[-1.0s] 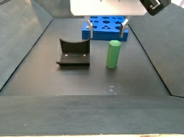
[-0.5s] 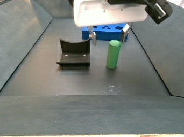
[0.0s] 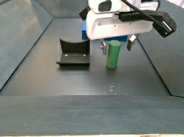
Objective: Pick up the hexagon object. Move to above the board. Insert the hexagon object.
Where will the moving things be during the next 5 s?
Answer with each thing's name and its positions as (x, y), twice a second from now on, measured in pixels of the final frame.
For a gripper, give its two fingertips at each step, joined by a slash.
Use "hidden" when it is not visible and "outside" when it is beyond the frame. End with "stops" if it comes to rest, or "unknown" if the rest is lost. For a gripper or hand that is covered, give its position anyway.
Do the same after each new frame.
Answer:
green hexagonal peg: (114, 54) (116, 53) (116, 53) (116, 52) (117, 46) (119, 32) (121, 16) (123, 4) hidden hidden hidden
gripper: (106, 53)/(127, 49) (112, 52)/(121, 51) (112, 52)/(121, 51) (111, 52)/(121, 50) (111, 43)/(123, 42) (112, 28)/(127, 28) (114, 4)/(132, 4) outside outside outside outside

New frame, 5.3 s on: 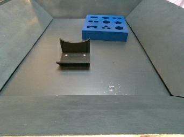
green hexagonal peg: hidden hidden hidden (114, 3) (117, 8) (121, 15) (122, 18) (123, 18) (123, 20) (123, 23) (123, 24)
gripper: outside outside outside outside (115, 7)/(123, 7) (116, 14)/(124, 14) (119, 16)/(127, 16) (119, 16)/(127, 16) (119, 18)/(127, 19) (119, 22)/(127, 21) (120, 23)/(127, 23)

